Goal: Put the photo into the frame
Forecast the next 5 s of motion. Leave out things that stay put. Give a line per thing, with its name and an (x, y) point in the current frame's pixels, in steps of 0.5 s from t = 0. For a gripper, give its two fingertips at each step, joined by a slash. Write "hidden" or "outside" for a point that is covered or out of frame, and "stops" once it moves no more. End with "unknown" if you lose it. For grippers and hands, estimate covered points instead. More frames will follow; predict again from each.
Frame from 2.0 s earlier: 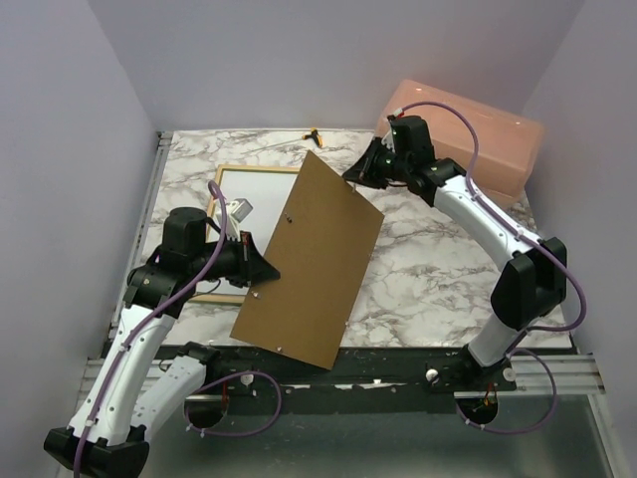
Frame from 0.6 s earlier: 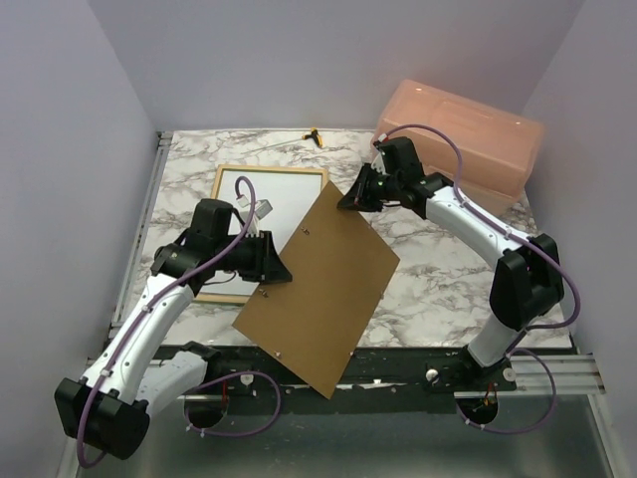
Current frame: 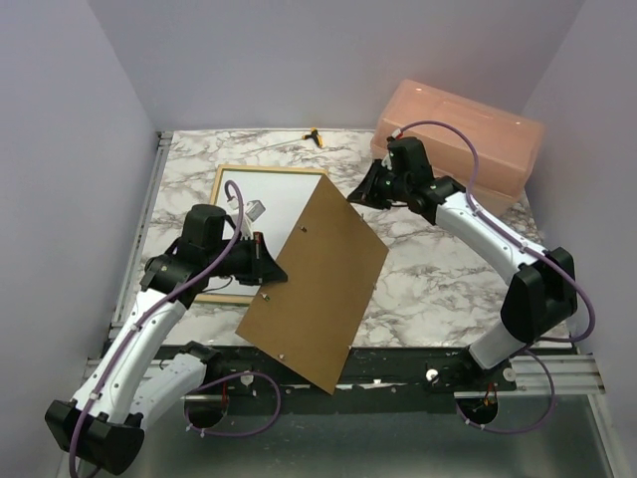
brown backing board: (317, 288) (314, 288) (313, 288) (313, 288) (313, 289) (313, 289) (317, 281) (309, 256) (319, 245) (328, 241) (332, 242)
robot's left gripper: (286, 275)/(287, 275) (282, 276)/(282, 276) (280, 276)/(281, 276) (281, 275)/(281, 275) (281, 275)/(281, 275) (280, 276)/(281, 277) (283, 268)/(283, 268) (274, 253)/(274, 253) (278, 246)/(279, 245) (280, 240)/(281, 239) (277, 243)/(283, 240)
robot's right gripper: (348, 199)/(349, 200) (349, 211)/(349, 212) (359, 233)/(359, 234) (350, 183)/(351, 183) (349, 210)/(349, 210) (363, 226)/(364, 227) (377, 252)/(394, 263) (369, 275)/(379, 291) (366, 261)/(366, 273) (371, 261)/(369, 265) (372, 259)/(372, 259)

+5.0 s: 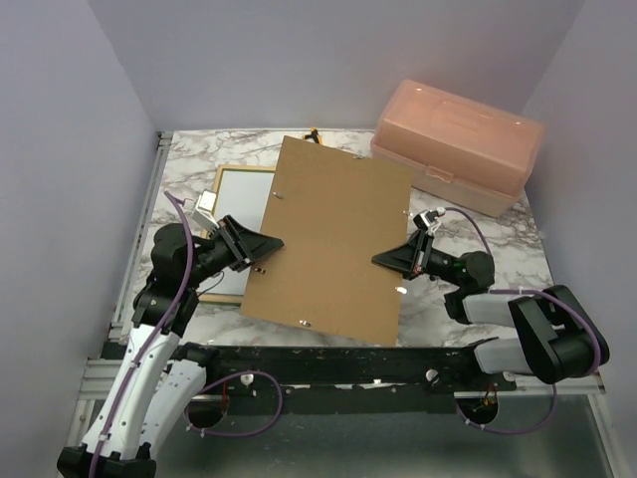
brown backing board: (332, 242) (332, 249) (333, 251) (334, 236) (337, 231) (339, 229) (339, 230) (339, 236) (339, 243) (341, 249) (346, 251)
wooden picture frame with white insert: (265, 234) (265, 234) (265, 234) (265, 234) (266, 234) (273, 239) (294, 252) (299, 255) (301, 256) stops
robot's left gripper: (278, 243)/(282, 240) (242, 249)/(270, 239) (205, 251)/(230, 241) (265, 273)/(274, 269) (304, 281)/(314, 276) (328, 279)/(336, 277) (359, 290)/(366, 288) (364, 289)/(381, 286) (298, 249)/(313, 238) (230, 262)/(253, 248) (240, 272)/(248, 269)
robot's right gripper: (372, 259)/(372, 259) (373, 264)/(373, 264) (375, 266)/(375, 266) (380, 253)/(379, 253) (383, 249)/(383, 249) (385, 247)/(385, 247) (390, 243)/(390, 243) (391, 241)/(390, 241) (388, 245)/(387, 245) (381, 253)/(381, 254) (387, 253)/(387, 254)

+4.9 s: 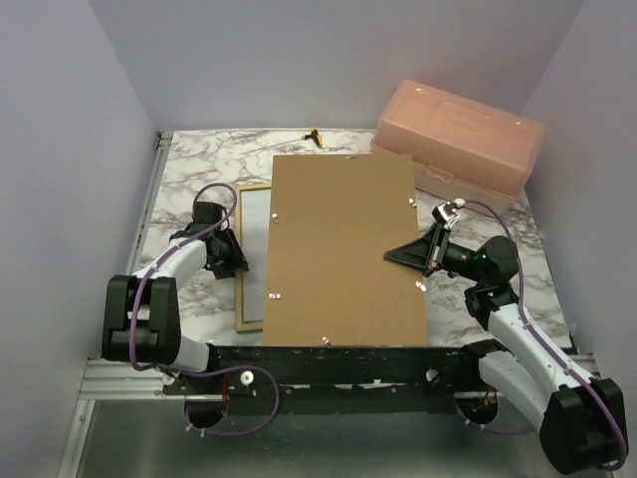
brown backing board: (344, 251) (354, 249) (361, 253) (361, 261) (359, 270) (358, 265) (353, 263) (347, 261) (345, 255) stops
wooden picture frame with white insert: (301, 256) (321, 252) (336, 263) stops
robot's left gripper: (236, 273)/(247, 267) (259, 272)/(264, 271) (274, 276)/(278, 276) (265, 267)/(289, 262) (258, 278)/(275, 271) (264, 279)/(274, 275) (267, 278)/(274, 276) (270, 277)/(276, 275) stops
robot's right gripper: (386, 254)/(386, 254) (393, 253)/(393, 253) (398, 256)/(398, 256) (396, 262)/(396, 262) (392, 267)/(392, 267) (389, 263)/(389, 263) (381, 261)/(382, 261) (378, 257)/(378, 257) (376, 252)/(376, 252) (371, 250)/(371, 250) (370, 251)/(370, 251)

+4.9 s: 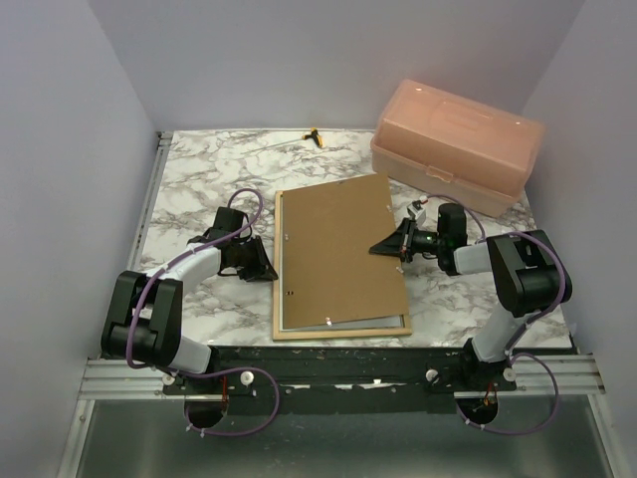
brown backing board: (340, 253) (340, 256) (339, 258) (337, 260) (337, 261) (337, 260) (339, 260) (341, 260) (349, 262) stops
wooden picture frame with white insert: (339, 263) (339, 263) (339, 263) (337, 263) (337, 263) (337, 262) (339, 262) (341, 262) (349, 263) stops
robot's left gripper: (272, 277)/(276, 275) (273, 277)/(276, 275) (273, 277)/(277, 275) (273, 277)/(277, 275) (273, 276)/(276, 274) (273, 276)/(276, 274) (274, 276)/(277, 274) (275, 275)/(278, 274) (275, 275)/(279, 274) (272, 277)/(278, 275) (279, 281)/(289, 278)
robot's right gripper: (370, 251)/(370, 251) (370, 255)/(370, 256) (369, 258)/(369, 258) (367, 263)/(367, 264) (357, 259)/(367, 269) (352, 257)/(371, 270) (354, 257)/(378, 268) (362, 259)/(389, 269) (372, 262)/(401, 270) (384, 266)/(415, 271) (388, 266)/(420, 271)

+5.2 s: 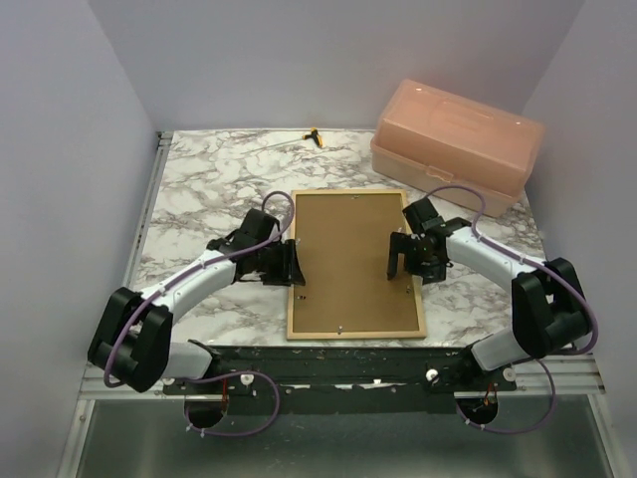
robot's left gripper: (291, 282)/(304, 281) (321, 315)/(335, 317) (340, 325)/(354, 330) (328, 324)/(337, 328) (324, 322)/(332, 325) (332, 323)/(344, 328) (335, 326)/(340, 328) (330, 324)/(332, 325) (326, 321)/(328, 322) (325, 321)/(326, 321) (321, 318)/(326, 320)
robot's right gripper: (391, 276)/(423, 282) (390, 283)/(422, 289) (389, 285)/(421, 292) (391, 286)/(419, 292) (391, 286)/(419, 293) (391, 286)/(419, 293) (391, 286)/(418, 293) (393, 286)/(416, 292) (396, 287)/(410, 291) (395, 284)/(411, 289) (406, 281)/(407, 282)

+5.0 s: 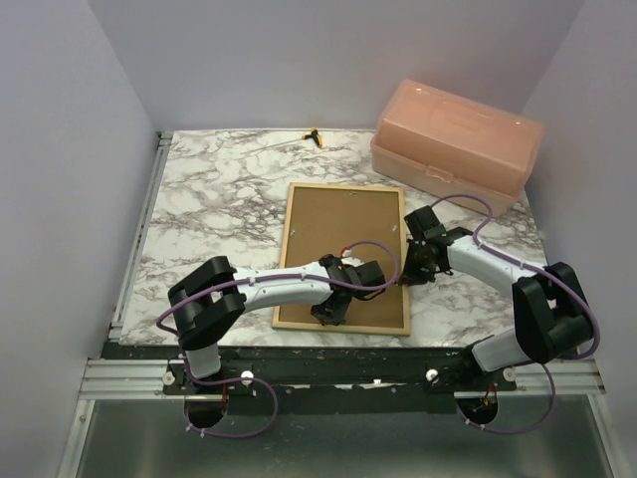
robot's left gripper: (320, 317)/(326, 320) (306, 309)/(322, 315) (303, 300)/(314, 303) (271, 286)/(288, 289) (257, 280)/(282, 276) (277, 287)/(298, 282) (277, 310)/(302, 306) (275, 301)/(299, 298) (279, 298)/(301, 297) stops
robot's right gripper: (406, 281)/(407, 282) (406, 280)/(407, 280) (403, 275)/(404, 275) (403, 274)/(404, 275) (399, 270)/(413, 274) (386, 277)/(409, 285) (387, 281)/(411, 290) (393, 283)/(414, 290) (400, 281)/(411, 284) (401, 280)/(409, 282) (396, 274)/(408, 278)

